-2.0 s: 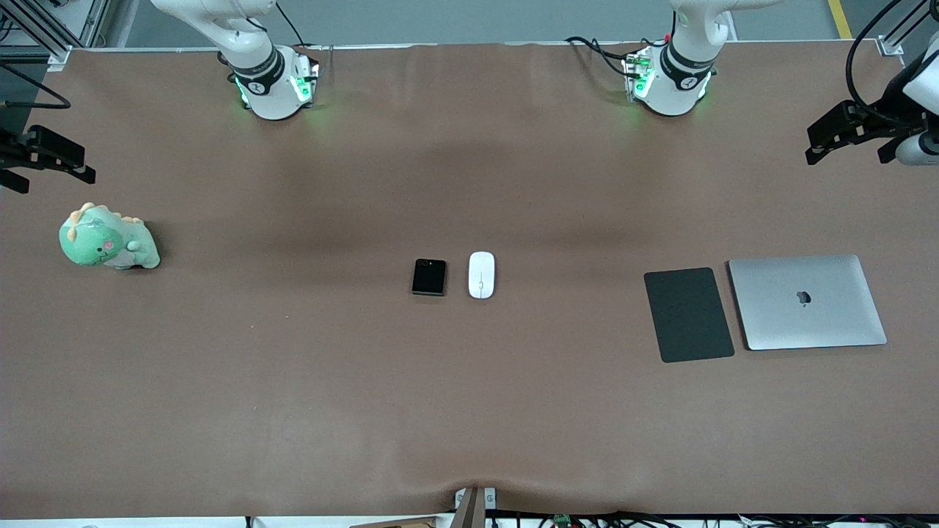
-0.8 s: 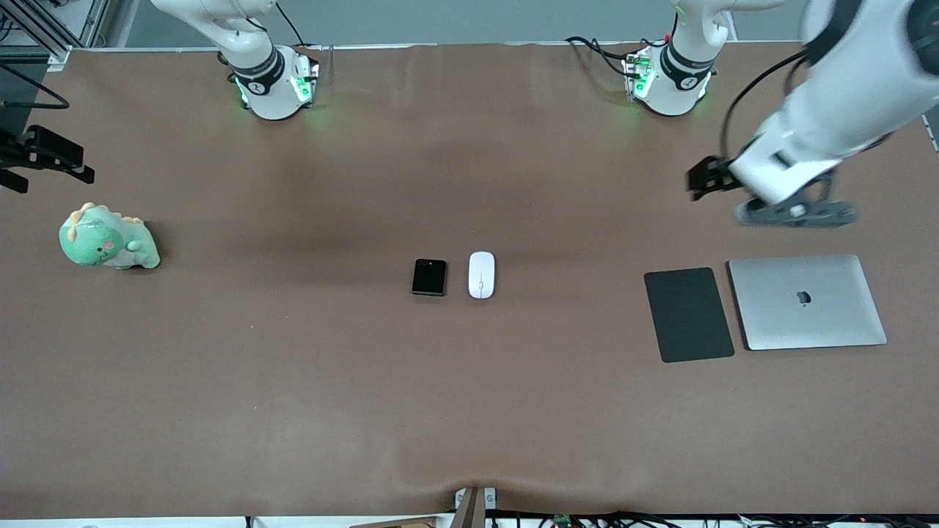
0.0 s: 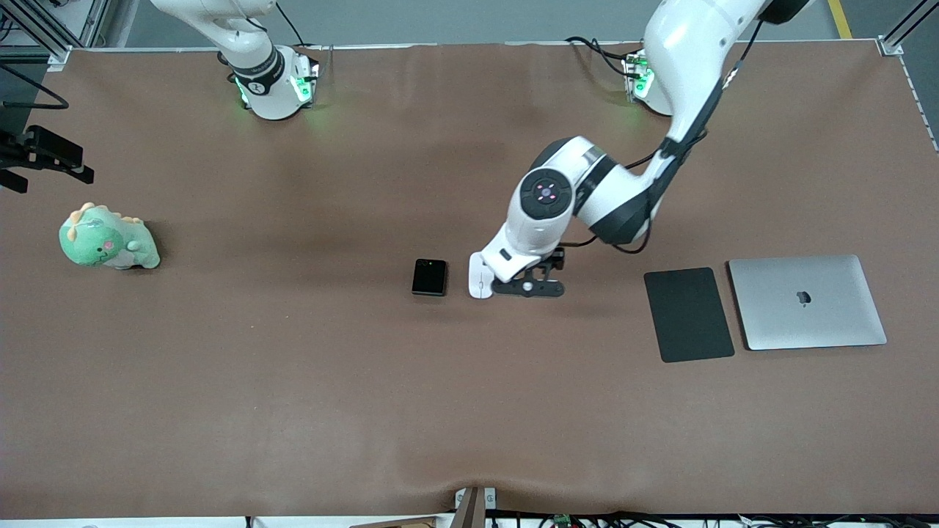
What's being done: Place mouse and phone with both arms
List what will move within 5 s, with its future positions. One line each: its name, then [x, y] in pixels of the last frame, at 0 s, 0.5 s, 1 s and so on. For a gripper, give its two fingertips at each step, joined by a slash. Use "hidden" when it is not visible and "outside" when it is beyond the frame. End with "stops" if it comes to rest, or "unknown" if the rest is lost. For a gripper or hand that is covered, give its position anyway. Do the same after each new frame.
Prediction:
white computer mouse: [481, 274] hidden hidden hidden hidden hidden [693, 305] [697, 308] [696, 314] stops
robot's left gripper: [497, 267]/[539, 270] [469, 278]/[508, 281] [463, 281]/[498, 282] [467, 282]/[490, 282] [492, 302]/[518, 300] [601, 318]/[628, 317] [683, 315]/[709, 313] [688, 319]/[713, 319] [684, 325]/[708, 325] [681, 325]/[705, 326] [676, 328]/[708, 328]
robot's right gripper: [30, 187]/[91, 178] [26, 187]/[87, 180] [35, 204]/[90, 200] [65, 226]/[116, 221] [128, 246]/[175, 241] [207, 244]/[254, 242] [284, 250]/[330, 249] [341, 257]/[385, 259] [377, 264]/[418, 265] [399, 275]/[438, 276] [409, 277]/[447, 278]

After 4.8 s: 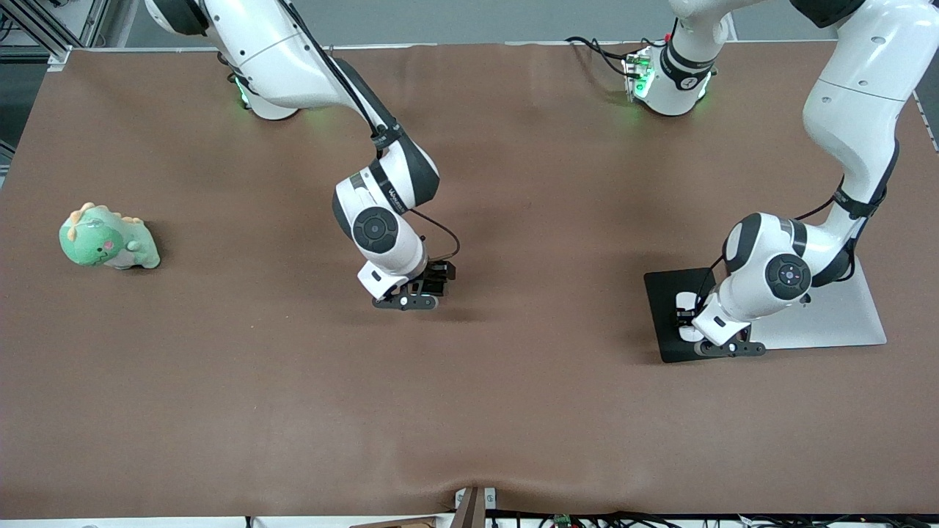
small black phone: [428, 277] [428, 277] [428, 277] [420, 281] [387, 286] [327, 287] [269, 286] [228, 278] [224, 272] stops
robot's left gripper: [677, 326]/[702, 326] [689, 333]/[730, 333] [765, 326]/[819, 321] [809, 276]/[869, 264] [818, 216]/[886, 208] [827, 176]/[893, 171] [815, 176]/[880, 172] stops
robot's right gripper: [405, 277]/[443, 278] [409, 278]/[446, 278] [411, 279]/[447, 281] [409, 277]/[439, 279] [378, 291]/[409, 298] [316, 294]/[347, 300] [254, 286]/[284, 291] [208, 279]/[237, 281] [195, 273]/[224, 275] [203, 268]/[231, 270] [195, 272]/[230, 273]

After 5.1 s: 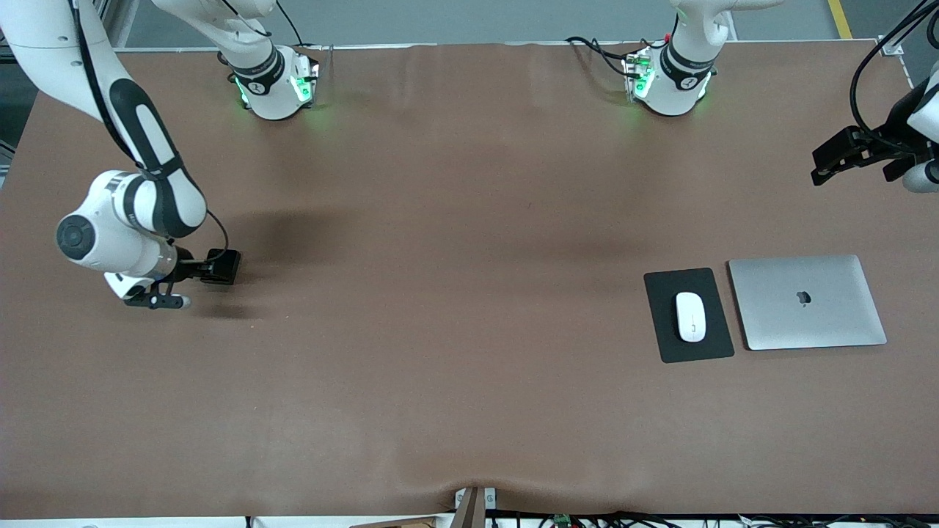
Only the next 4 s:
robot's right gripper: [192, 274]/[227, 275] [140, 299]/[180, 301] [68, 296]/[116, 297] [36, 267]/[90, 266] [8, 205]/[67, 203] [16, 180]/[77, 177] [8, 181]/[71, 175] stops

